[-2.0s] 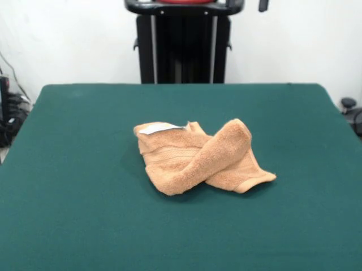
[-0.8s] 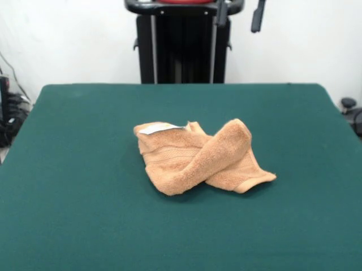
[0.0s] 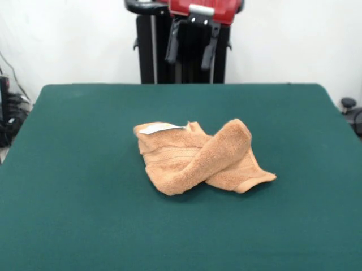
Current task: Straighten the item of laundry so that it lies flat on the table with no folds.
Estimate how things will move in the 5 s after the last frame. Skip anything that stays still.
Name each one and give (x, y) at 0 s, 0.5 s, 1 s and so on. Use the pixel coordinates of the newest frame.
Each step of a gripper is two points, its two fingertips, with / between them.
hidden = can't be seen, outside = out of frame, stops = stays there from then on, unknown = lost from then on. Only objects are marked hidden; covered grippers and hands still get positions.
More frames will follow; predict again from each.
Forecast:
gripper: (204, 70)/(178, 65) (232, 93)/(205, 89) (245, 124)/(219, 122) (266, 133)/(242, 131) (278, 126)/(255, 125) (262, 116)/(240, 111) (242, 104)/(220, 95) (219, 109)/(196, 98) (185, 135)/(162, 126) (215, 160)/(192, 154) (253, 155)/(229, 151)

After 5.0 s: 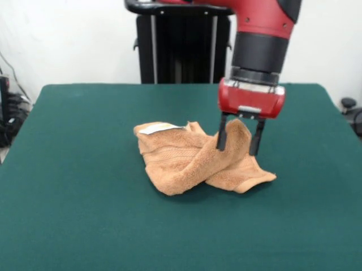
gripper: (250, 156)/(227, 152) (261, 126)/(236, 123) (268, 113)/(244, 110) (262, 120)/(240, 116) (254, 127)/(236, 122) (236, 127)/(220, 121) (208, 118)/(191, 107) (200, 127)/(181, 115) (189, 153)/(168, 145) (234, 163)/(211, 158) (245, 155)/(221, 151)

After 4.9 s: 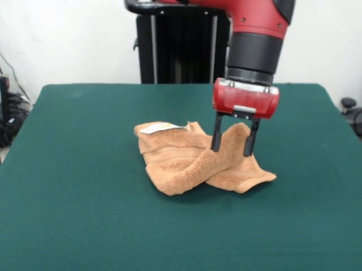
gripper: (246, 156)/(222, 152) (236, 149)/(212, 145) (239, 153)/(217, 151) (244, 151)/(221, 151) (249, 136)/(226, 137) (254, 128)/(231, 130) (263, 129)/(241, 131) (275, 130)/(254, 133) (258, 125)/(239, 125) (226, 111)/(206, 107) (208, 119)/(187, 115)

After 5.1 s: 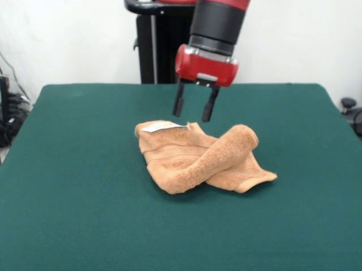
gripper: (201, 124)/(180, 121) (210, 133)/(188, 131) (229, 138)/(208, 137) (235, 138)/(214, 137) (234, 134)/(213, 134) (237, 131)/(216, 132) (245, 129)/(225, 131) (258, 128)/(237, 131) (267, 127)/(248, 128) (265, 137)/(246, 137) (253, 148)/(234, 147)

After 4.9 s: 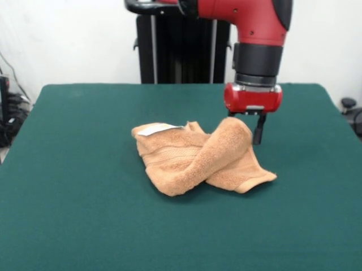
orange towel: (200, 157) (198, 158) (195, 159) (192, 161) (189, 161) (187, 154) (192, 146) (209, 136) (224, 124) (232, 117) (236, 116)
gripper: (256, 145)/(237, 145) (249, 149)/(229, 148) (242, 151)/(222, 150) (226, 153)/(226, 153) (220, 152)/(220, 152) (206, 137)/(206, 137) (223, 126)/(223, 126) (247, 110)/(247, 110) (261, 90)/(261, 90) (267, 80)/(267, 80) (275, 80)/(275, 80)

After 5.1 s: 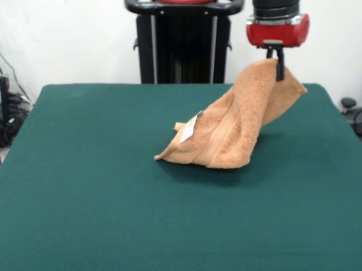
orange towel: (237, 116) (254, 115) (269, 125) (260, 156) (256, 163) (255, 155) (254, 137) (252, 116) (242, 105) (238, 95) (245, 75)
gripper: (277, 80)/(277, 80) (296, 78)/(296, 78) (320, 81)/(320, 81) (280, 126)/(280, 126) (266, 136)/(266, 136) (269, 126)/(269, 126) (275, 94)/(275, 94) (268, 70)/(268, 70) (259, 48)/(259, 48) (259, 35)/(259, 35) (263, 12)/(263, 12)

